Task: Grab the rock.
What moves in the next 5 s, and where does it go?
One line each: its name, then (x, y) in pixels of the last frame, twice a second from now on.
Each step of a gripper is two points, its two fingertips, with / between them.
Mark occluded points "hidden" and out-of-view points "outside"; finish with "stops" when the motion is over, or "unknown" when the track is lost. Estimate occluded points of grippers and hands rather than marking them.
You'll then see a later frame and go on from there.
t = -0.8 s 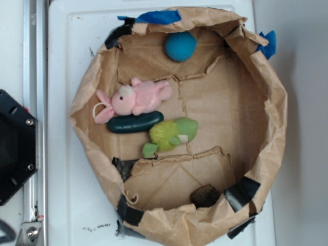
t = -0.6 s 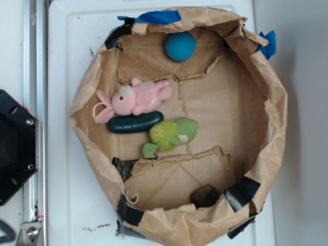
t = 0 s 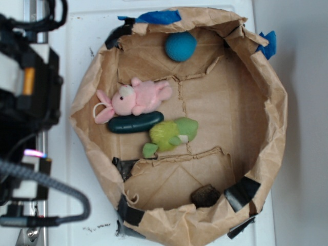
robot's right gripper: (55, 95)/(49, 177) (126, 82)/(110, 153) (175, 86)/(156, 145) (184, 98)/(164, 149) (203, 122)/(181, 168) (215, 144)/(186, 185) (216, 161)/(183, 194) (219, 187)/(182, 214) (226, 202)/(189, 227) (223, 208)/(191, 229) (229, 176)/(198, 205)

